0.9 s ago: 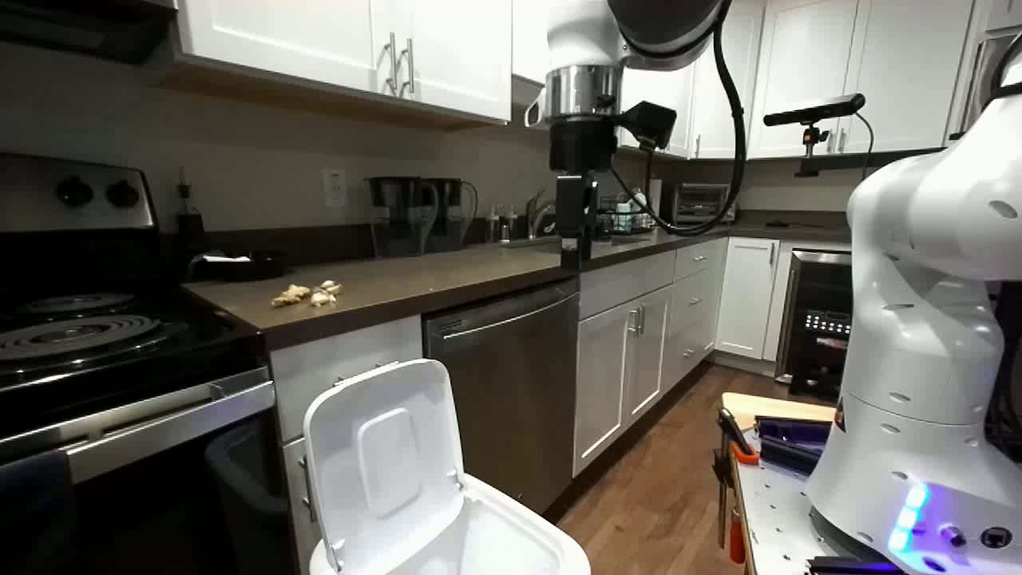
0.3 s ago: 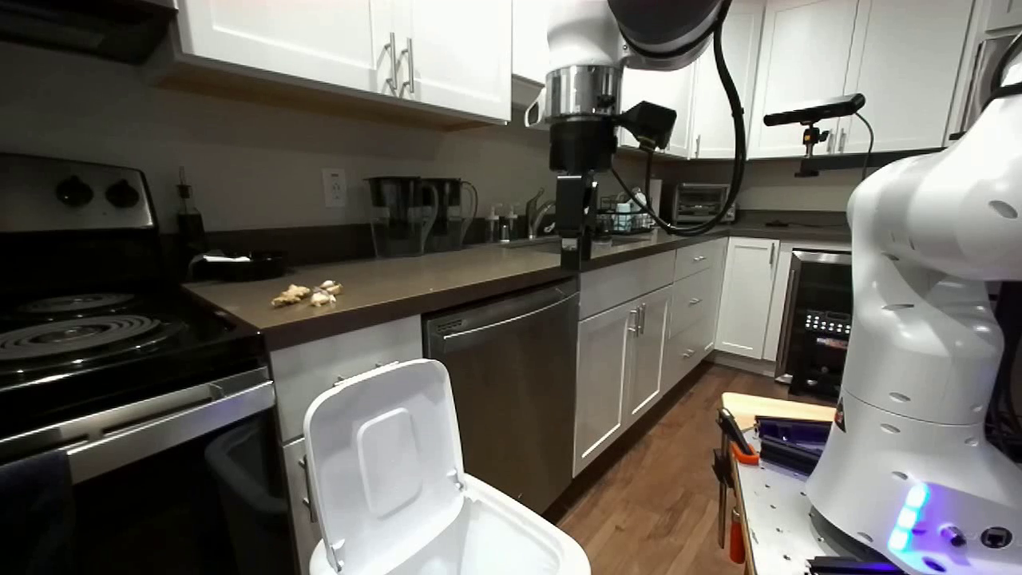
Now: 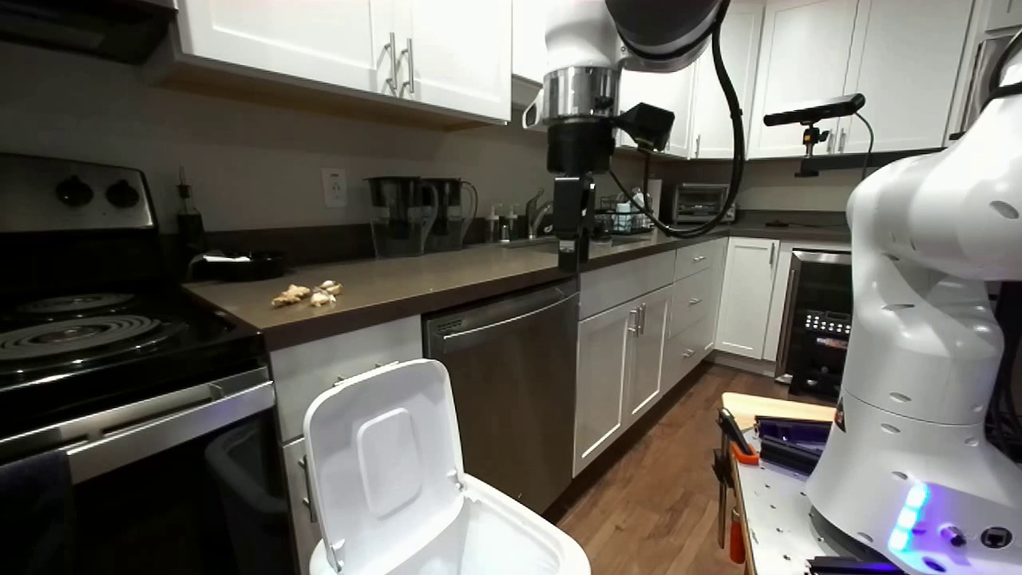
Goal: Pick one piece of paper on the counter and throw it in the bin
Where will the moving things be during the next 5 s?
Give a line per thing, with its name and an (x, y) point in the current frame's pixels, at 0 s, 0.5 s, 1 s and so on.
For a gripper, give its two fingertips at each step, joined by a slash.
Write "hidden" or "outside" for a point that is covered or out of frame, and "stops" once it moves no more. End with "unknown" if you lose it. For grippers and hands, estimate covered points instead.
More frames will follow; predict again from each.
gripper: (581, 263)/(569, 273) (495, 289)/(475, 304) (403, 309)/(366, 324) (351, 282)/(306, 297) (303, 262)/(257, 277) (306, 253)/(262, 267) (340, 280)/(305, 294) (334, 294)/(303, 306) (329, 298)/(307, 307) (329, 297)/(306, 306) (332, 287)/(295, 305)

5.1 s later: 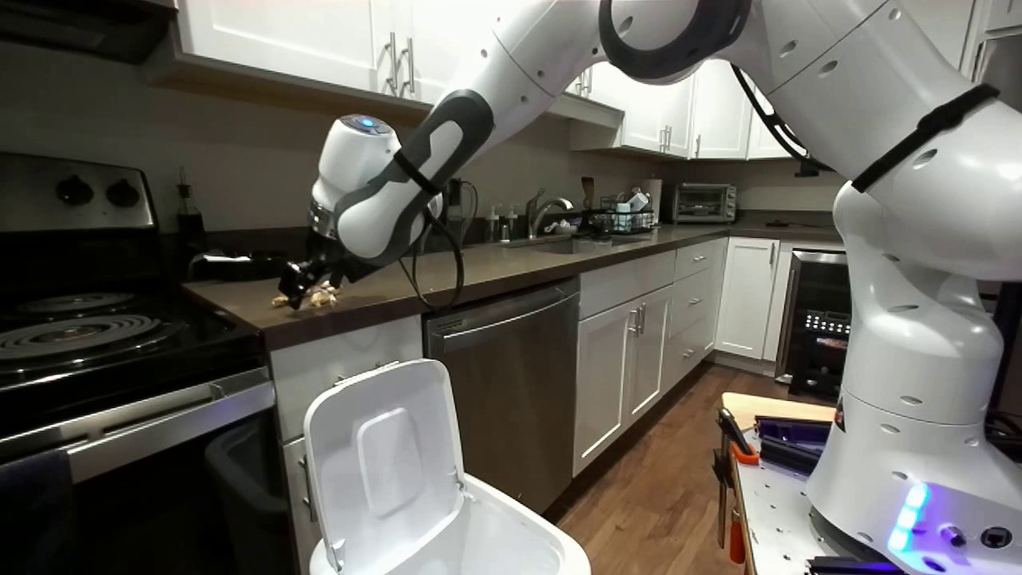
crumpled piece of paper: (323, 299) (323, 299) (323, 299) (323, 299) (323, 299) (323, 299) (323, 299) (324, 299) (328, 300) (329, 293) (342, 261)
gripper: (332, 287)/(295, 305) (324, 294)/(299, 306) (317, 300)/(311, 303) (319, 298)/(312, 302) (329, 294)/(310, 303) (323, 299)/(313, 304) (342, 291)/(315, 305) (345, 295)/(319, 308) (336, 303)/(326, 308) (334, 301)/(324, 306) (338, 260)/(327, 264)

